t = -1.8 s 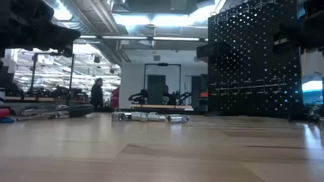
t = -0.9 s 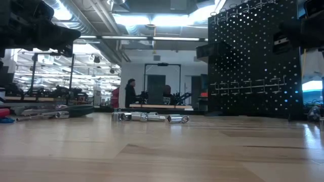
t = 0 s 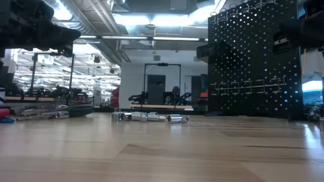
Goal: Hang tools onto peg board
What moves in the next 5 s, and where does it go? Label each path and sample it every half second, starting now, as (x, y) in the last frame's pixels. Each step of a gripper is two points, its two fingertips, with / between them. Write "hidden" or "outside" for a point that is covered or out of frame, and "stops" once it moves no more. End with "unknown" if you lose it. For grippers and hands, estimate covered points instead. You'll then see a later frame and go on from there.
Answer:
robot's left gripper: (79, 36)/(79, 35) (79, 36)/(79, 35) (79, 36)/(79, 36) (79, 29)/(79, 29) (81, 16)/(81, 16) (81, 17)/(81, 17) (80, 15)/(80, 15) (81, 22)/(81, 22) (81, 23)/(81, 23) (81, 28)/(81, 28) (81, 30)/(81, 30)
robot's right gripper: (283, 15)/(282, 15) (276, 18)/(275, 19) (270, 20)/(270, 21) (258, 18)/(258, 18) outside outside (164, 9)/(164, 9) (162, 50)/(163, 53) (167, 95)/(167, 95) (170, 106)/(169, 104) (171, 117)/(170, 116)

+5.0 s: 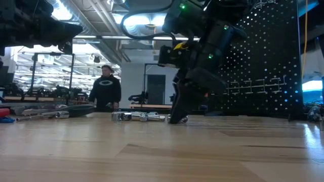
chrome socket: (175, 119) (168, 84) hidden hidden hidden hidden hidden hidden hidden hidden hidden
chrome socket: (183, 119) (188, 119) (192, 119) (192, 119) (184, 119) (170, 119) (156, 118) (147, 118) stops
robot's right gripper: (171, 117)/(170, 116) (165, 77)/(165, 77) (178, 29)/(180, 29) (191, 21)/(194, 20) (197, 27)/(201, 26) (202, 33)/(205, 32) (203, 39)/(207, 37) (196, 30)/(206, 26) outside/(174, 3) (146, 34)/(155, 42) (137, 90)/(151, 95)

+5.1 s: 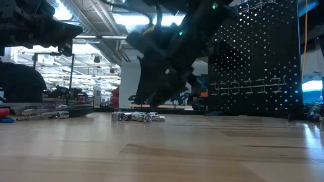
chrome socket: (147, 118) (147, 118) (148, 118) (150, 119) (159, 102) hidden hidden hidden hidden hidden hidden
robot's right gripper: (136, 95)/(151, 100) (138, 101)/(154, 105) (141, 112)/(155, 114) (147, 113)/(151, 114) (155, 98)/(159, 99) (177, 43)/(181, 43) (195, 13)/(199, 13) (200, 31)/(203, 30) (202, 40)/(205, 40) (199, 36)/(207, 36) (191, 13)/(198, 14)

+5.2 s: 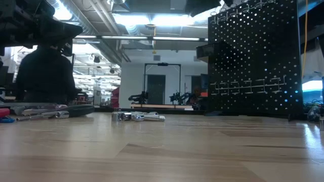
chrome socket: (139, 118) (139, 118) (139, 118) (139, 118) (139, 118) (141, 118) (144, 119) (146, 119) (146, 119) (144, 118) (143, 118)
robot's right gripper: (183, 5)/(190, 9) (157, 36)/(164, 40) (147, 89)/(152, 88) (148, 104)/(152, 102) (132, 97)/(137, 97) (134, 110)/(139, 108) (144, 115)/(147, 112) (145, 115)/(147, 113) (138, 86)/(144, 87) (135, 104)/(150, 109) (132, 107)/(145, 111)

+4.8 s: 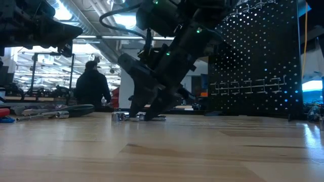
chrome socket: (142, 118) (144, 118) (148, 119) (143, 119) (141, 118) (138, 118) (136, 119) hidden hidden hidden hidden
robot's right gripper: (131, 107)/(145, 111) (132, 111)/(145, 114) (133, 103)/(146, 107) (138, 104)/(152, 107) (135, 109)/(148, 111) (134, 111)/(146, 111) (130, 113)/(138, 110) (137, 118)/(140, 116) (136, 116)/(138, 114) (141, 62)/(143, 62) (181, 2)/(183, 2)

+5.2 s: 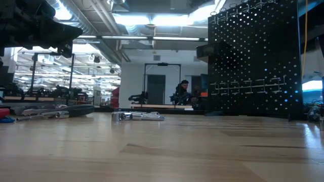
robot's right gripper: (193, 1)/(195, 1) (205, 26)/(207, 25) (209, 38)/(212, 37) (208, 39)/(214, 38) (200, 19)/(205, 19) (179, 27)/(184, 29) (124, 60)/(129, 62) (110, 83)/(116, 84) (109, 97)/(115, 98) (111, 100)/(117, 99) (112, 103)/(118, 102)

